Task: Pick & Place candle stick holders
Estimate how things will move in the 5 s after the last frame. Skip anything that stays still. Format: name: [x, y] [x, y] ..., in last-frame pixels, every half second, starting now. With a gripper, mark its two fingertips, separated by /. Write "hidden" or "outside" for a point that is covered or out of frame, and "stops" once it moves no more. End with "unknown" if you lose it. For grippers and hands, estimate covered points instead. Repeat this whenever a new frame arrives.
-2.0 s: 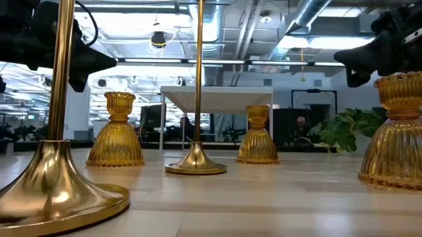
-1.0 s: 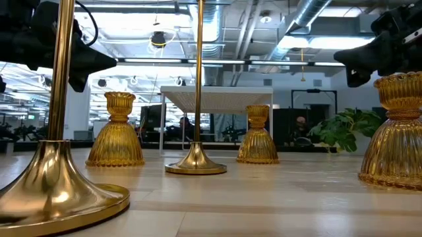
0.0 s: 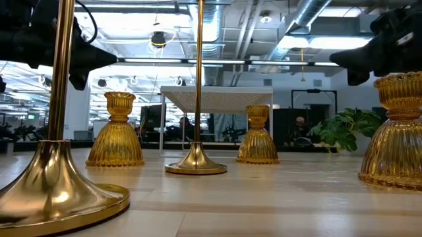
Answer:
tall brass candlestick holder: [197, 86] [197, 86] [197, 86] [197, 86] [197, 86] [197, 86] [197, 86] [197, 83] [202, 69] [219, 30] [233, 33]
robot's left gripper: [120, 48]/[120, 47] [120, 26]/[120, 25] outside outside outside outside outside stops
robot's right gripper: [330, 59]/[330, 59] [326, 60]/[326, 60] [327, 44]/[327, 44] outside/[317, 13] [280, 1]/[269, 22] [223, 14]/[217, 41] [189, 39]/[189, 64] [190, 51]/[189, 58] [193, 29]/[193, 30] outside [234, 25]/[234, 25]

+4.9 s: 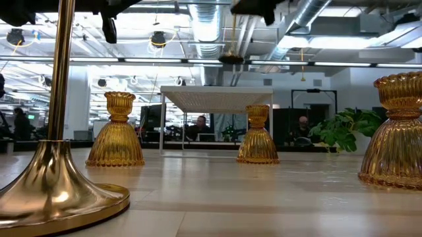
tall brass candlestick holder: [233, 30] [234, 45] [235, 60] [235, 62] [234, 65] stops
robot's right gripper: [231, 12]/[232, 13] [234, 55]/[234, 56] [232, 62]/[232, 62] [233, 63]/[233, 64] [230, 69]/[230, 70] [229, 69]/[230, 70] [228, 64]/[233, 69] [263, 29]/[266, 36] outside/[298, 17] outside outside/[207, 27]

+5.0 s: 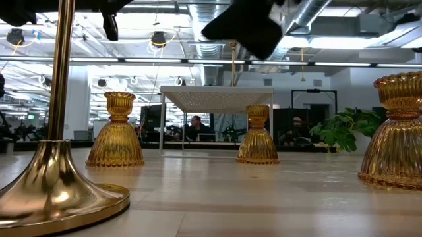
tall brass candlestick holder: [57, 118] [57, 118] [57, 118] [57, 118] [108, 92] [168, 61] [227, 30] [236, 34] [237, 43] [235, 53] [235, 61]
robot's right gripper: outside/[205, 34] outside/[143, 33] outside/[103, 17] outside/[70, 13] outside outside outside outside [245, 22]/[245, 23] [229, 51]/[229, 51] [232, 56]/[232, 57]

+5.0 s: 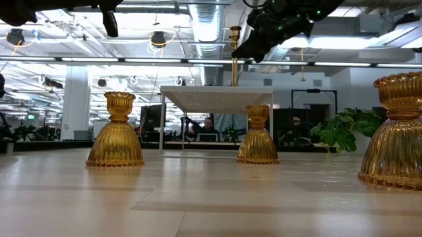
robot's right gripper: [232, 55]/[232, 56] [232, 58]/[232, 59] [233, 61]/[233, 63] [236, 63]/[235, 67] [276, 38]/[274, 49] outside outside outside outside outside outside

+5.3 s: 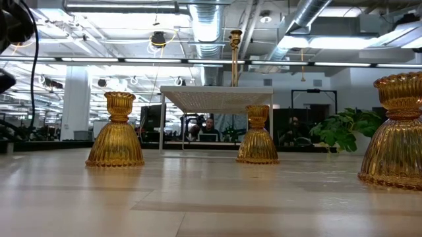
tall brass candlestick holder: hidden hidden hidden hidden hidden [178, 8] [206, 26] [237, 46] [241, 51] stops
robot's left gripper: outside outside outside outside outside outside outside [237, 18]/[238, 17] [244, 29]/[244, 28] [243, 33]/[244, 33] [243, 34]/[244, 33]

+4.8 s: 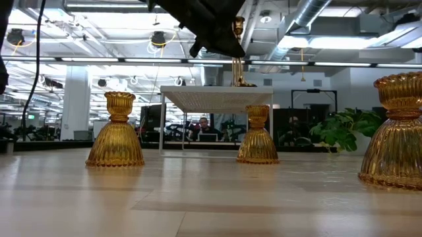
robot's left gripper: [243, 34]/[244, 33] [243, 34]/[245, 32] [242, 35]/[248, 29] [205, 14]/[212, 6] outside [73, 49]/[53, 30] [89, 90]/[72, 77] [103, 90]/[85, 79] [112, 88]/[95, 77] [114, 86]/[94, 76] [118, 96]/[97, 85]

